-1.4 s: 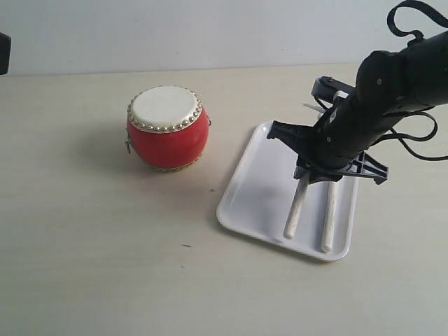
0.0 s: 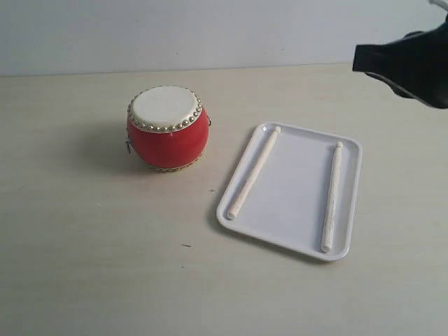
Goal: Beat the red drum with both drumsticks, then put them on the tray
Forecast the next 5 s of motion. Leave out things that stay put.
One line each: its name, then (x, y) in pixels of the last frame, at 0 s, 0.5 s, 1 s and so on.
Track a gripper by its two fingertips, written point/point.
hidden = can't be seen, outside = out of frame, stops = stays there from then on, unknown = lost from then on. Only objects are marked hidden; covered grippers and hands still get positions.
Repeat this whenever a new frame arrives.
robot's right gripper: (371, 65)/(371, 65) (382, 99)/(382, 99) (382, 102)/(383, 102) (382, 102)/(383, 102) (382, 102)/(383, 102) (382, 102)/(383, 102) (382, 102)/(383, 102) (429, 60)/(430, 60) outside outside outside

